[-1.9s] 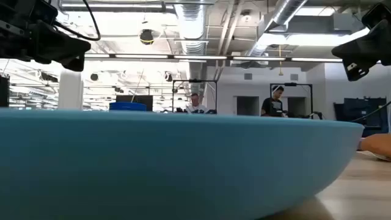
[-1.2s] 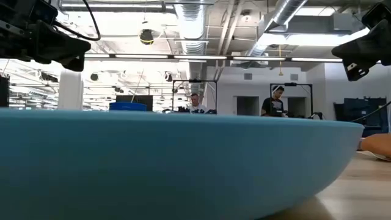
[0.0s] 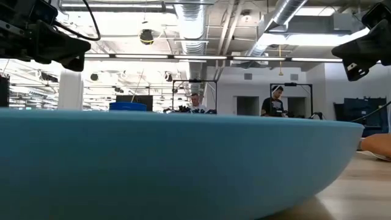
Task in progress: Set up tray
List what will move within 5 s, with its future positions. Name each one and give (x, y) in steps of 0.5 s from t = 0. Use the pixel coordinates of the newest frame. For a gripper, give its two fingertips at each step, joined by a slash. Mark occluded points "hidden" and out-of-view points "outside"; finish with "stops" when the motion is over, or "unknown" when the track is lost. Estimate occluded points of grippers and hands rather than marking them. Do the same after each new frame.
blue mug: (128, 122) (128, 122) (128, 122) (128, 122) (128, 122) (128, 122) (128, 122) (128, 122) (128, 122) (128, 122) (136, 121)
robot's left gripper: (89, 46)/(89, 46) (89, 46)/(89, 46) (91, 47)/(91, 47) (91, 47)/(90, 47) (99, 49)/(99, 49) (103, 46)/(103, 46) (104, 40)/(104, 35) (102, 33)/(103, 27) (104, 42)/(104, 36) (105, 49)/(105, 42) (104, 52)/(105, 45)
robot's right gripper: (333, 53)/(333, 53) (333, 53)/(333, 53) (333, 53)/(333, 53) (333, 53)/(333, 53) (329, 48)/(329, 48) (317, 49)/(317, 49) (303, 2)/(302, 6) (204, 48)/(204, 48) (152, 90)/(150, 86) (141, 109)/(137, 102) (148, 117)/(144, 113)

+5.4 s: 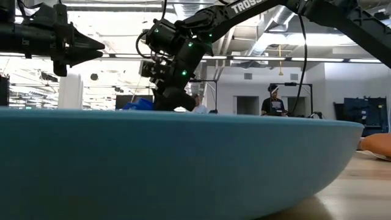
blue mug: (144, 120) (188, 91) (248, 71) (291, 119) (288, 125) (291, 126) (294, 126) (294, 126) (292, 126) stops
robot's right gripper: (152, 120)/(151, 120) (194, 90)/(194, 90) (251, 66)/(251, 67) (289, 114)/(289, 114) (286, 120)/(286, 120) (296, 120)/(296, 120) (295, 107)/(296, 106) (259, 63)/(257, 70) (244, 84)/(237, 93) (229, 122)/(228, 128) (221, 116)/(225, 122)

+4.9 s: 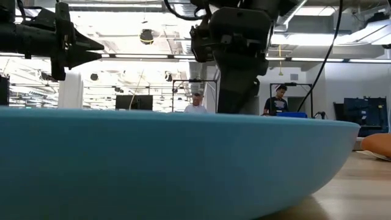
teal plate: (153, 166) (153, 166) (158, 141) (168, 108) (257, 138) (265, 122) (255, 117) (251, 129) (249, 134) stops
robot's left gripper: (102, 55)/(104, 48) (102, 55)/(104, 49) (102, 56)/(104, 49) (102, 56)/(104, 49) (102, 56)/(104, 50) (102, 57)/(104, 50) (102, 56)/(104, 49) (102, 56)/(104, 49) (102, 56)/(104, 49) (105, 46)/(105, 38) outside
robot's right gripper: (223, 116)/(225, 122) (221, 116)/(225, 122) (234, 136)/(237, 138) (240, 146)/(241, 147) (253, 126)/(253, 126) (270, 72)/(270, 72) (263, 106)/(263, 106) (264, 128)/(265, 127) (259, 119)/(261, 119) (222, 76)/(224, 81) (222, 62)/(222, 66)

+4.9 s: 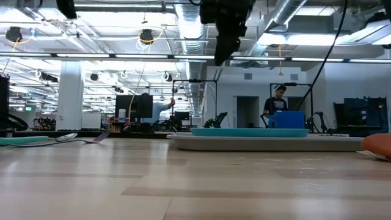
pink bowl: hidden hidden hidden hidden hidden hidden (1, 52) (93, 48) (186, 59) (210, 87) (234, 115)
robot's left gripper: outside (83, 11)/(78, 3) outside outside outside outside outside (113, 55)/(113, 55) (203, 75)/(203, 75) (223, 110)/(223, 110) (217, 115)/(218, 115)
robot's right gripper: (217, 60)/(217, 65) (226, 68)/(225, 71) (232, 75)/(232, 77) (232, 76)/(233, 78) (230, 74)/(231, 77) (228, 72)/(229, 75) (227, 72)/(229, 74) (260, 73)/(259, 76) (267, 58)/(268, 61) (291, 72)/(293, 74) (297, 77)/(300, 79)

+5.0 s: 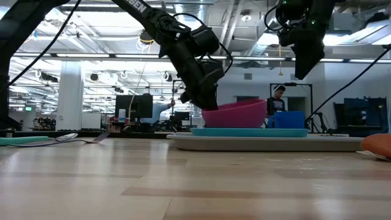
teal plate: (249, 134) (249, 134) (249, 134) (249, 134) (250, 134) (258, 135) (292, 136) stops
pink bowl: (235, 117) (234, 118) (234, 118) (233, 119) (233, 119) (240, 119) (269, 119) (271, 120) (271, 120) (272, 120) (279, 119)
robot's left gripper: (216, 116)/(218, 115) (215, 106)/(219, 105) (189, 71)/(191, 70) (160, 43)/(160, 43) (152, 39)/(152, 39) (146, 40)/(146, 40) (146, 40)/(146, 40) (147, 40)/(147, 40) stops
robot's right gripper: (297, 77)/(300, 79) (297, 77)/(300, 79) (294, 79)/(296, 81) (292, 108)/(292, 108) (290, 131)/(290, 131) (309, 136)/(309, 136) (338, 134)/(338, 134) (336, 109)/(336, 109) (248, 60)/(248, 60) (269, 112)/(269, 112) (304, 124)/(304, 124)

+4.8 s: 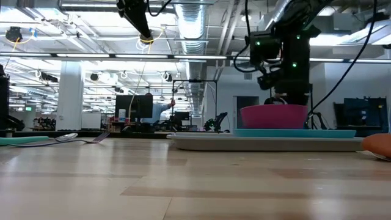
teal plate: (294, 136) (294, 136) (294, 136) (294, 136) (298, 136) (315, 136) stops
pink bowl: (274, 119) (287, 119) (295, 119) (295, 119) (297, 119) (312, 120) stops
robot's left gripper: (149, 38)/(149, 38) (149, 38)/(149, 38) (150, 38)/(150, 38) (151, 36)/(151, 36) (150, 36)/(150, 36) (150, 36)/(150, 36) (128, 44)/(128, 44) (99, 38)/(99, 38) (109, 60)/(109, 60) (121, 70)/(121, 70) (126, 67)/(126, 67)
robot's right gripper: (294, 125)/(294, 125) (314, 122)/(314, 122) (303, 111)/(303, 111) (220, 92)/(220, 92) (227, 129)/(227, 129) (250, 137)/(250, 137) (237, 103)/(237, 103) (295, 66)/(294, 67) (375, 71)/(364, 81) outside outside/(382, 144)

